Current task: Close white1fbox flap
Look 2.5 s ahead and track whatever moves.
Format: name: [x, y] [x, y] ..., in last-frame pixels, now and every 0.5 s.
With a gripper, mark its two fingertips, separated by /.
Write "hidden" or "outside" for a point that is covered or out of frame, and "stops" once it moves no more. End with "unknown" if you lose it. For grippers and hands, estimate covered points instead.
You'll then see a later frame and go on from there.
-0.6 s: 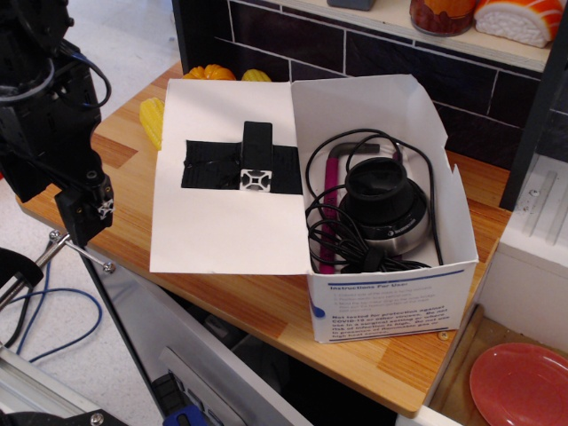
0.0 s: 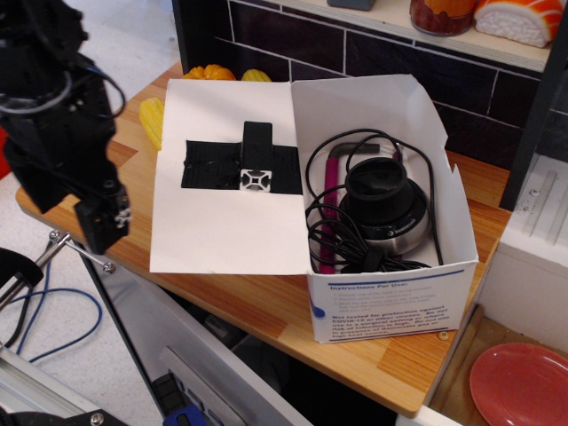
white cardboard box flap: [230, 176] [234, 174] [250, 157] [282, 144] [328, 152] [369, 155]
black robot gripper: [98, 252]/[44, 212] [126, 247]/[75, 207] [153, 194]/[99, 150] [217, 135]/[154, 88] [312, 125]/[240, 81] [392, 154]/[314, 116]

